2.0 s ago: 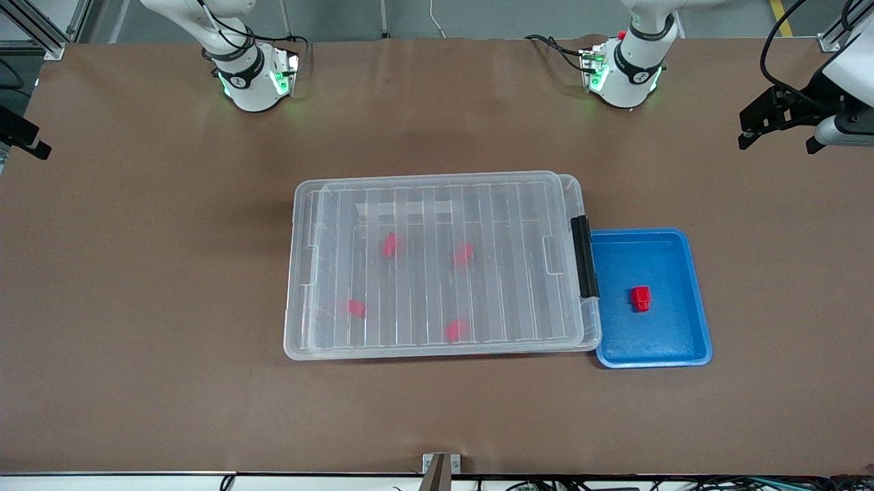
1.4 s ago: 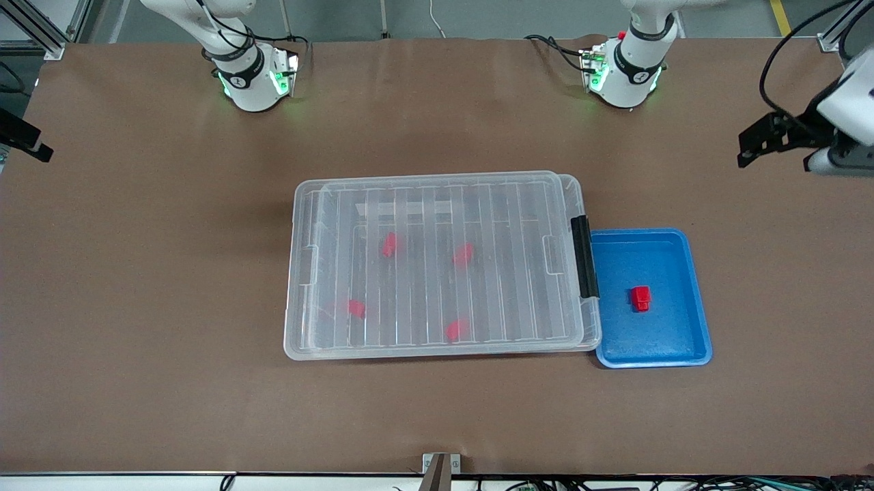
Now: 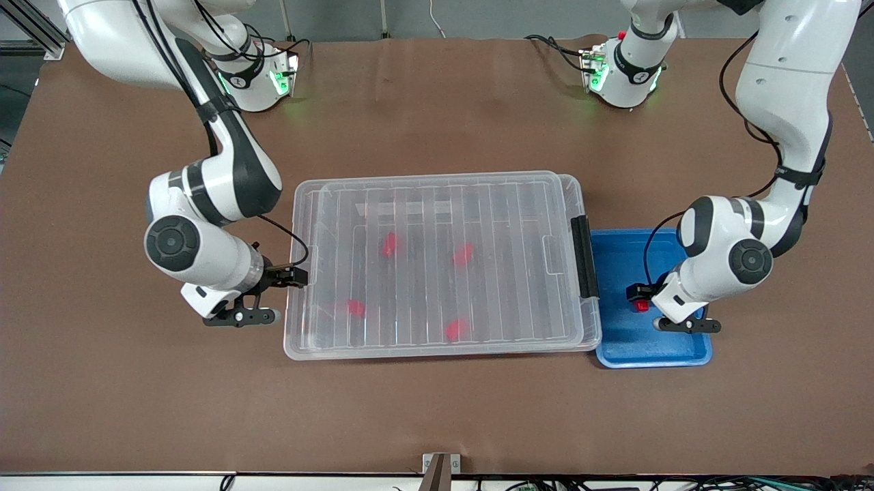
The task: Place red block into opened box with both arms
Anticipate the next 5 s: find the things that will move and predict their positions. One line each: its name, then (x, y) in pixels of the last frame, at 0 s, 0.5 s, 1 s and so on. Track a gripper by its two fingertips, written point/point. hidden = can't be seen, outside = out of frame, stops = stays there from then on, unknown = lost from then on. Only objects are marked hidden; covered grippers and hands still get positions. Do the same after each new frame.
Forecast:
red block: (640, 297) (640, 297) (651, 293) (619, 266) (571, 256) hidden hidden hidden hidden (518, 263) (518, 263)
clear plastic box lid: (433, 265) (429, 265) (408, 267) (381, 267) (355, 267) (342, 267) stops
robot's left gripper: (632, 299)/(662, 300) (634, 304)/(648, 304) (641, 297)/(655, 298) (611, 267)/(627, 267) (564, 256)/(580, 256) (514, 254)/(529, 254) (505, 259)/(518, 259) (510, 266)/(523, 266) (506, 270)/(530, 269) (502, 272)/(542, 271) (541, 264)/(588, 262)
robot's right gripper: (258, 285)/(299, 283) (252, 289)/(294, 286) (232, 293)/(275, 289) (205, 295)/(247, 289) (182, 297)/(224, 288) (168, 298)/(210, 288) (150, 290)/(195, 285) (59, 230)/(112, 237) outside/(39, 180) outside/(28, 175) (38, 226)/(58, 226)

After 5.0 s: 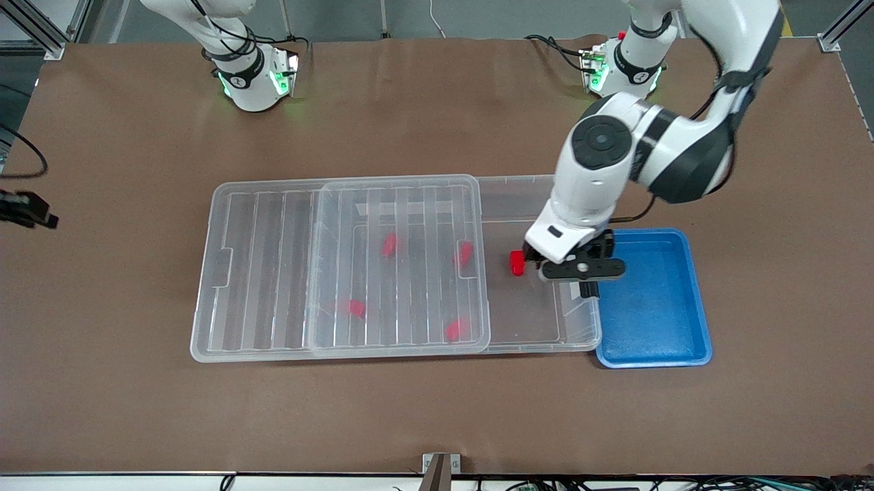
clear plastic box lid: (341, 267) (341, 267) (341, 267) (346, 267) (363, 267) (390, 267) (418, 266) (431, 265) stops
robot's left gripper: (539, 264)/(585, 262) (634, 245)/(692, 244) (709, 191)/(774, 189) (730, 155)/(791, 156) (734, 145)/(795, 146) (743, 142)/(805, 143) stops
robot's right gripper: (34, 223)/(56, 223) (132, 276)/(132, 276) (178, 274)/(178, 274) (206, 274)/(207, 274) (221, 274)/(222, 274) (255, 273)/(255, 273) (278, 273)/(279, 273) (288, 274)/(289, 274) (290, 274)/(290, 274) (256, 278)/(275, 277) (86, 231)/(135, 238)

